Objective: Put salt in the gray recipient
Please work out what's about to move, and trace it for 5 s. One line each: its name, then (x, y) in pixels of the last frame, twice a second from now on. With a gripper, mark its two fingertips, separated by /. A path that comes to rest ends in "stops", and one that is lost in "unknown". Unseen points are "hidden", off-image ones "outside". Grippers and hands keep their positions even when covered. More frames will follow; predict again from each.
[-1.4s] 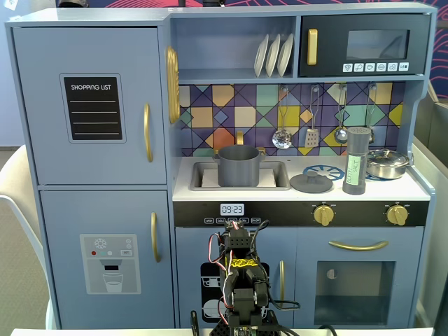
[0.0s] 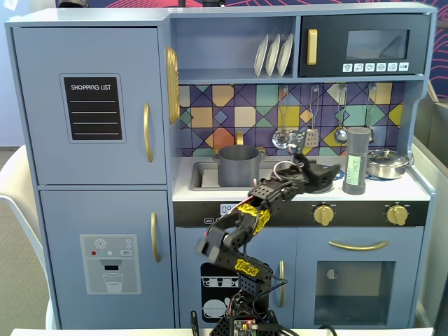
gray salt shaker: (356, 160) (356, 160) (355, 160) (338, 139) (305, 116) (239, 111) (223, 114) (226, 119) (223, 111) (224, 113) (280, 116)
black robot gripper: (335, 166)/(341, 165) (340, 160)/(355, 160) (346, 155)/(369, 155) (331, 131)/(353, 136) (302, 106)/(317, 119) (247, 98)/(239, 118) (233, 103)/(217, 120) (236, 108)/(219, 126) (233, 100)/(216, 118) (235, 101)/(218, 120) (281, 106)/(285, 114)

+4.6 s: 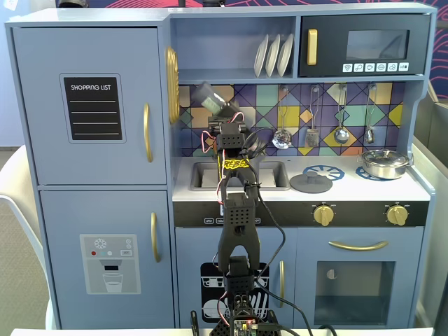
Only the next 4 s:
gray salt shaker: (225, 114) (294, 117) (339, 125) (347, 142) (352, 155) (352, 160) stops
black robot gripper: (236, 102)/(219, 121) (292, 107)/(301, 113) (329, 117)/(354, 115) (338, 134)/(363, 132) (343, 147)/(368, 146) (344, 152)/(369, 151) (345, 154)/(374, 155) (315, 167)/(323, 168) (237, 214)/(242, 214)

